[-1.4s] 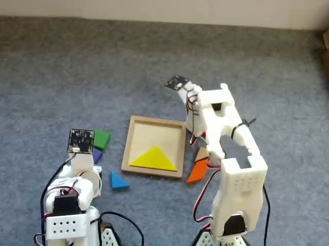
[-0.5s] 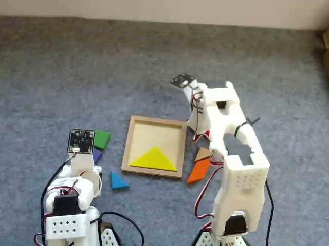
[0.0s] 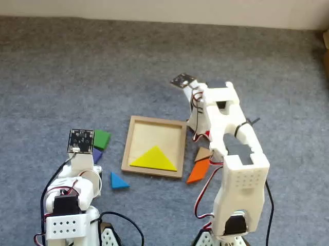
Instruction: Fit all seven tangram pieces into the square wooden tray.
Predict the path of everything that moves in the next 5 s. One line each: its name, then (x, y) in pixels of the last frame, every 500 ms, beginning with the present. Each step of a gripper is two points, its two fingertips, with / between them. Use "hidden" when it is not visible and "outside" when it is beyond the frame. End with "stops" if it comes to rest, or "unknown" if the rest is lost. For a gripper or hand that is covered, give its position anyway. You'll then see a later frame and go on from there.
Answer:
large red triangle: (207, 131) (207, 131) (208, 131) (208, 131) (204, 129) (182, 138) (163, 144) (153, 144) (145, 143) stops
right gripper: (204, 136)/(218, 124) (205, 136)/(218, 124) (206, 137)/(218, 125) (207, 137)/(218, 125) (201, 134)/(213, 124) (176, 142)/(191, 134) (154, 148)/(172, 142) (145, 147)/(163, 144) (139, 145)/(157, 144) (147, 139)/(164, 138) (149, 141)/(166, 137)

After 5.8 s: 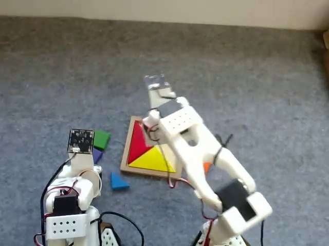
small tan triangle: hidden (204, 153) (204, 153) hidden hidden hidden hidden hidden hidden hidden (207, 141)
right gripper: (154, 141)/(170, 138) (180, 145)/(196, 144) (191, 152)/(208, 154) (191, 154)/(208, 157) (192, 156)/(209, 159) (194, 154)/(210, 157) (197, 152)/(213, 155) (197, 149)/(213, 153) (197, 147)/(213, 151) (195, 142)/(212, 146) (191, 130)/(208, 135)

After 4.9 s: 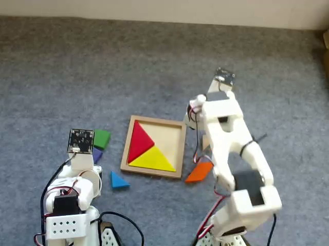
small tan triangle: (207, 141) (207, 141) (207, 141) (207, 141) (207, 145) (208, 147) (207, 148) (207, 148) hidden hidden hidden
right gripper: (191, 129)/(208, 134) (192, 134)/(209, 139) (198, 135)/(214, 141) (199, 135)/(215, 141) (200, 139)/(215, 145) (201, 142)/(214, 147) (200, 144)/(213, 148) (199, 146)/(212, 149) (191, 146)/(204, 148) (179, 145)/(191, 146) (167, 143)/(178, 143)

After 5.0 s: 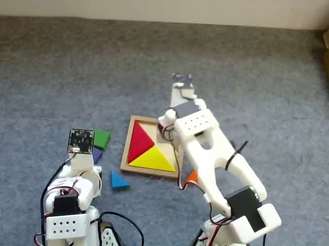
orange parallelogram: (200, 172) (200, 172) (200, 172) (200, 172) (200, 172) (200, 172) (200, 172) (199, 172) (196, 165) (186, 139) (164, 116)
right gripper: (167, 143)/(178, 143) (166, 149)/(178, 149) (166, 155)/(177, 154) (167, 159)/(179, 157) (173, 171)/(186, 167) (181, 169)/(195, 168) (188, 167)/(204, 169) (189, 172)/(204, 173) (189, 164)/(203, 165) (178, 138)/(192, 141) (158, 113)/(171, 118)

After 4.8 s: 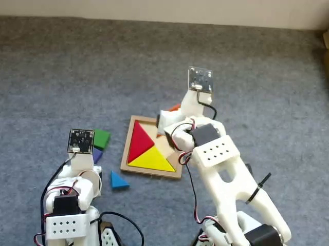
orange parallelogram: (170, 120) (157, 110) (159, 128) (154, 128) stops
right gripper: (162, 118)/(176, 121) (151, 105)/(163, 113) (156, 122)/(163, 133) (151, 122)/(158, 134) (152, 127)/(161, 134) (153, 132)/(164, 133) (155, 134)/(165, 132) (155, 131)/(164, 131) (152, 135)/(160, 134) (149, 138)/(158, 137) (154, 138)/(163, 136)

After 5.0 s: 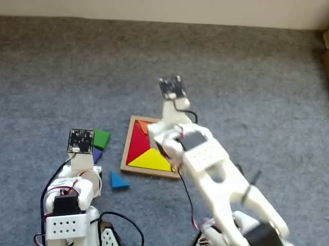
left gripper: (86, 173)/(90, 173) (86, 173)/(90, 173) (86, 173)/(90, 173) (86, 173)/(90, 173) (86, 173)/(90, 173) (81, 172)/(85, 172) (63, 151)/(67, 151) (66, 158)/(70, 160) (77, 160)/(80, 163) (96, 168)/(98, 171) (109, 176)/(110, 181)
right gripper: (154, 138)/(163, 136) (168, 147)/(178, 146) (177, 139)/(181, 139) (177, 143)/(180, 142) (181, 166)/(186, 165) (194, 167)/(198, 167) (198, 167)/(202, 167) (198, 167)/(202, 167) (198, 167)/(202, 167) (198, 167)/(202, 167) (200, 165)/(205, 165)

